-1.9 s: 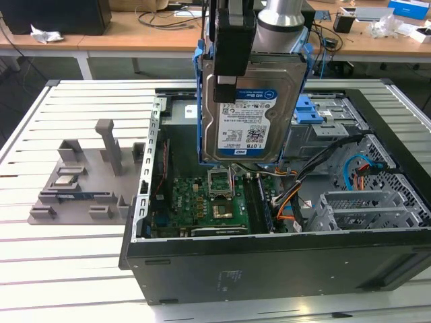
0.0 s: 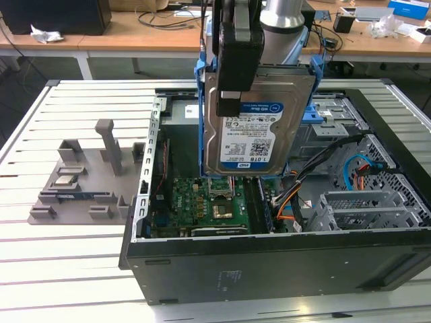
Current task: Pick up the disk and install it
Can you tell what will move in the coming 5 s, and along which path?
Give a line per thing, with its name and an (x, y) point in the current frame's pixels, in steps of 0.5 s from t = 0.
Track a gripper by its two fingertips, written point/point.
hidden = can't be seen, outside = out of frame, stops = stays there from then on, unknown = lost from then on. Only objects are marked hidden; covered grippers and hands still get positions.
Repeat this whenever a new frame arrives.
hard disk in blue caddy: (255, 120) (267, 121) (279, 122) (289, 122) (300, 122) (310, 122) (317, 122) (328, 122) (338, 122) (344, 125) (349, 128)
gripper: (232, 98)/(233, 114) (241, 100)/(243, 117) (257, 100)/(260, 117) (268, 100)/(273, 116) (279, 100)/(283, 116) (287, 101)/(292, 117) (295, 101)/(300, 117) (304, 101)/(310, 117) (315, 101)/(322, 117) (324, 102)/(332, 118) (333, 107)/(342, 124)

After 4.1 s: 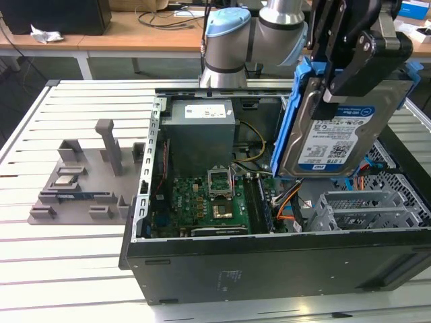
hard disk in blue caddy: (340, 122) (345, 125) (350, 129) (355, 132) (359, 136) (362, 140) (365, 145) (370, 147) (379, 148) (388, 148) (397, 148)
gripper: (318, 101)/(325, 117) (326, 103)/(334, 119) (335, 108)/(343, 125) (337, 113)/(346, 131) (339, 116)/(348, 134) (340, 119)/(350, 137) (342, 123)/(352, 141) (348, 130)/(358, 149) (365, 129)/(377, 149) (376, 129)/(389, 148) (384, 129)/(397, 148)

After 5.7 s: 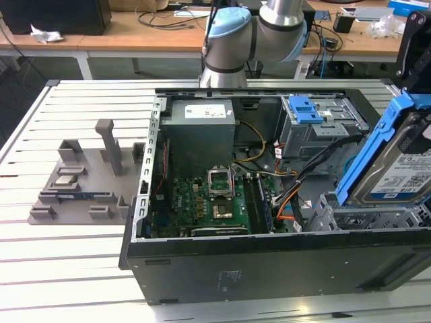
hard disk in blue caddy: (414, 149) (412, 147) (410, 145) (408, 144) (405, 143) (402, 147) (398, 151) (393, 159) (388, 166) (383, 173) (378, 180)
gripper: (400, 130)/(414, 149) (399, 129)/(413, 148) (393, 128)/(405, 145) (390, 125)/(402, 142) (390, 126)/(402, 142) (387, 129)/(400, 146) (383, 136)/(395, 153) (380, 140)/(391, 157) (376, 147)/(386, 163) (370, 155)/(380, 172) (364, 164)/(374, 180)

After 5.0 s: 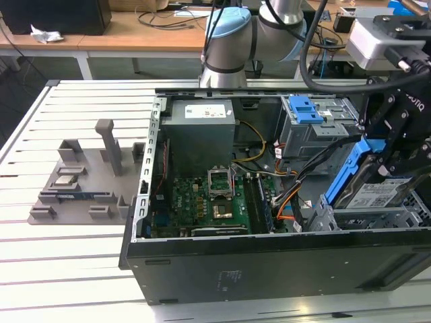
hard disk in blue caddy: (378, 180) (372, 189) (365, 198) (359, 206) (356, 211) stops
gripper: (364, 164)/(374, 180) (364, 164)/(373, 180) (363, 162)/(375, 182) (368, 172)/(368, 172) (374, 170)/(374, 170) (390, 166)/(391, 166) (397, 165)/(397, 165) (397, 165)/(397, 165) (394, 161)/(400, 170) (388, 156)/(395, 167) (382, 159)/(388, 169)

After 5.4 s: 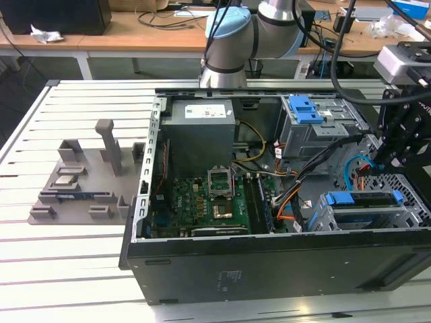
multicolored power cable with black connector: (366, 174) (367, 176) (367, 177) (367, 179) (368, 180) (368, 182) (368, 183) stops
gripper: (380, 161)/(386, 171) (381, 162)/(386, 170) (382, 165)/(384, 168) (386, 171)/(389, 174) (389, 179)/(392, 182) (386, 181)/(388, 185) (384, 184)/(386, 188) (385, 188)/(387, 191) (384, 187)/(386, 191) stops

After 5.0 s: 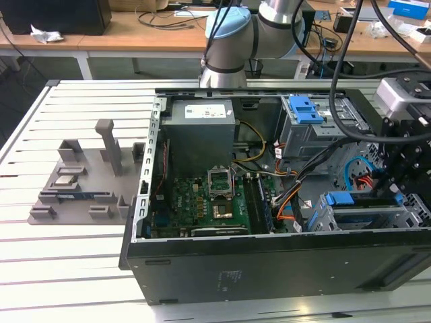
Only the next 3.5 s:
gripper: (382, 190)/(384, 194) (384, 185)/(389, 193) (396, 175)/(396, 176) (402, 168)/(402, 169) (400, 166)/(404, 171) (387, 163)/(394, 174) (383, 170)/(386, 176) (384, 173)/(384, 173)

